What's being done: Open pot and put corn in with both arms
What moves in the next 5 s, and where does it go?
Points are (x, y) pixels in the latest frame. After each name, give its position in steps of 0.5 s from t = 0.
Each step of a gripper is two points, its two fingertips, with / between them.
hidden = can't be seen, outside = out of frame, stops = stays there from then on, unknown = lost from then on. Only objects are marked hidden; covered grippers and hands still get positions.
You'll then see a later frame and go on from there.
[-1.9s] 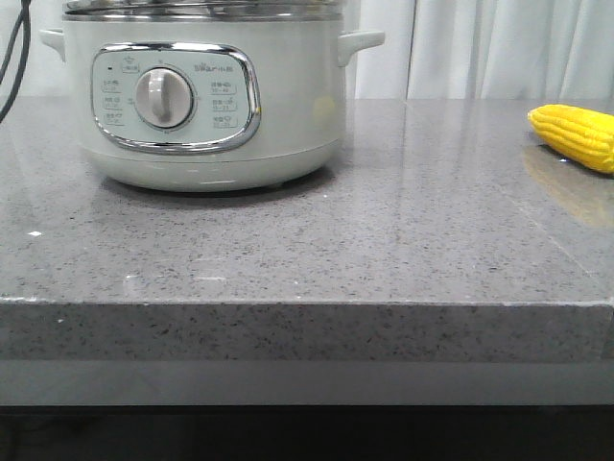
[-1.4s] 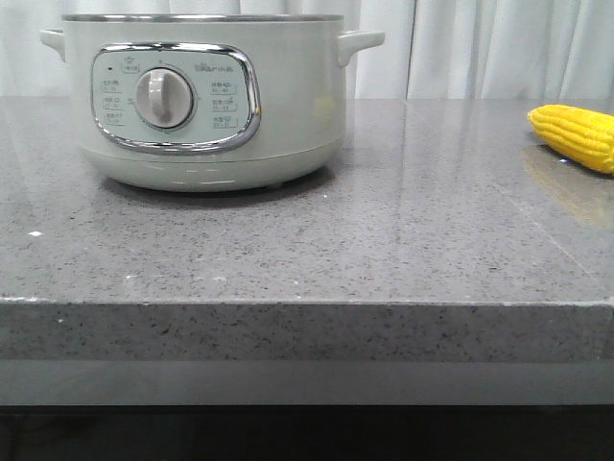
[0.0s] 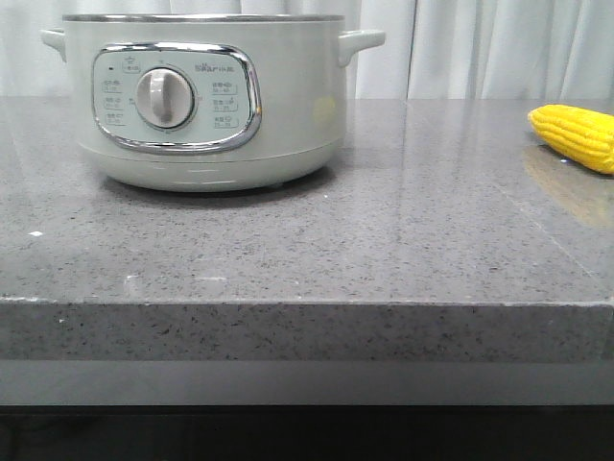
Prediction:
yellow corn cob: (581, 138) (581, 138) (581, 138) (582, 135) (592, 59) hidden hidden (262, 3) hidden hidden hidden
robot's right gripper: outside outside (569, 107)/outside (570, 138)/(607, 140) (579, 60)/outside outside outside outside (235, 27)/(270, 30) (232, 20)/(275, 23) outside

